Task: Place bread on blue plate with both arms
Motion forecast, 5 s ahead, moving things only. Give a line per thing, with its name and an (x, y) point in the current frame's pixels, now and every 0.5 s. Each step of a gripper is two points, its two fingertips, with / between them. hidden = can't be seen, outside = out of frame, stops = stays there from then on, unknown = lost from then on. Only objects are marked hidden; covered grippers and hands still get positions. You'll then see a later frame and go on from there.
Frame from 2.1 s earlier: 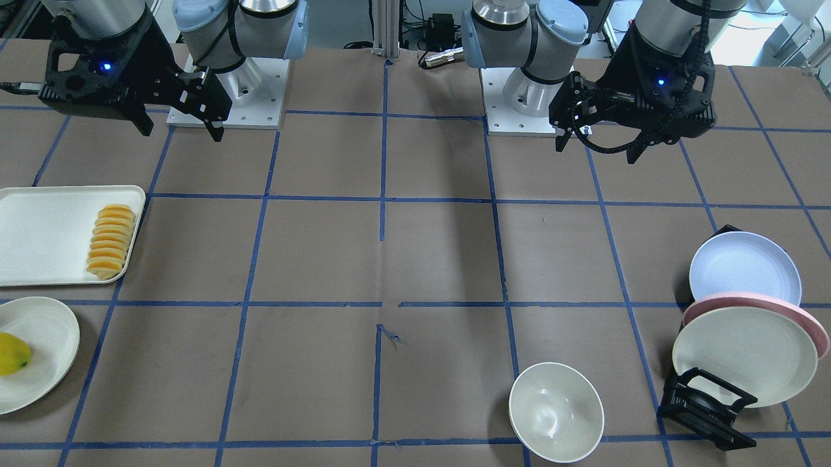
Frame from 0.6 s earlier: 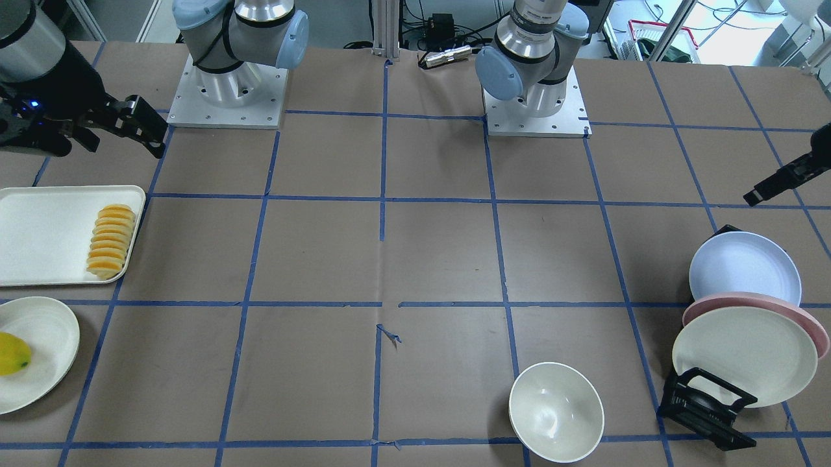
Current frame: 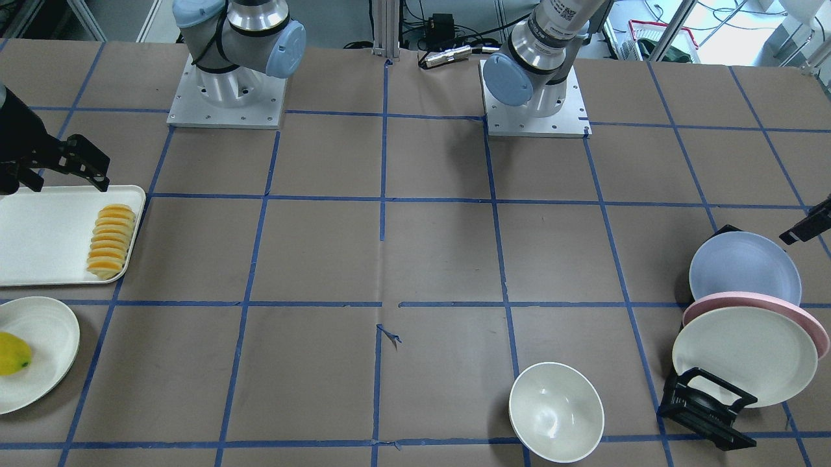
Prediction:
ridged yellow bread loaf: (112, 240) (112, 240) (112, 240) (112, 240) (112, 240) (111, 240) (101, 238) (80, 227) (98, 232) (117, 237) (158, 241)
blue plate: (745, 272) (745, 272) (745, 272) (743, 271) (739, 264) (723, 223) (656, 200) (548, 212) (486, 235) (424, 257) (381, 273)
robot's left gripper: (813, 216)/(786, 239) (802, 241)/(777, 264) (783, 250)/(766, 265) (774, 258)/(773, 259) (779, 251)/(779, 251) (799, 197)/(799, 197) (699, 179)/(699, 179) (592, 206)/(592, 206) (500, 249)/(500, 249) (448, 257)/(448, 257) (424, 255)/(424, 255)
robot's right gripper: (107, 186)/(46, 186) (103, 211)/(45, 216) (109, 239)/(56, 245) (122, 250)/(73, 256) (122, 243)/(76, 247) (122, 243)/(91, 246) (106, 244)/(99, 244) (80, 232)/(74, 232) (92, 233)/(87, 233) (119, 241)/(114, 241) (155, 249)/(150, 249)

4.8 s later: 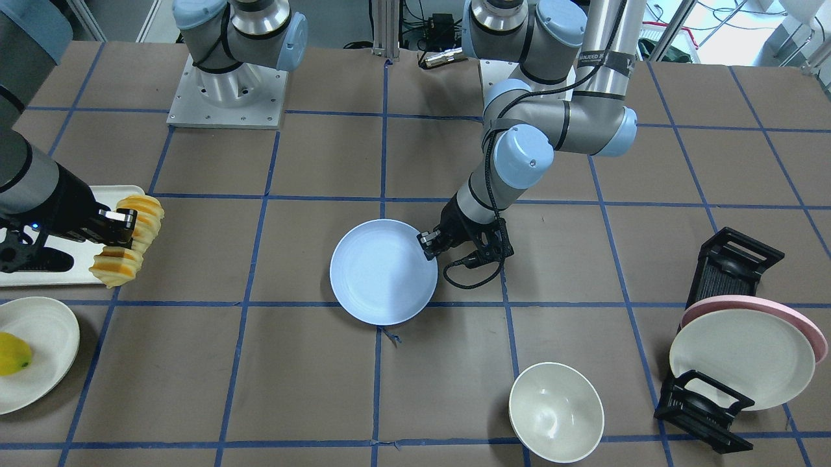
ridged yellow bread loaf: (129, 240) (215, 242) (286, 253) (356, 264) (379, 266) stops
robot's left gripper: (429, 255)/(429, 255) (450, 261)/(432, 267) (527, 248)/(482, 255) (589, 185)/(531, 188) (596, 150)/(533, 146) (597, 146)/(534, 142) (600, 149)/(537, 145) (602, 147)/(539, 144) (606, 159)/(541, 157) stops
robot's right gripper: (132, 246)/(127, 246) (217, 249)/(211, 249) (304, 243)/(298, 243) (367, 262)/(363, 262) (379, 270)/(375, 270) (382, 266)/(370, 266) (398, 267)/(352, 267) (350, 253)/(299, 249) (269, 201)/(211, 195) (237, 171)/(177, 163) (236, 165)/(176, 157)

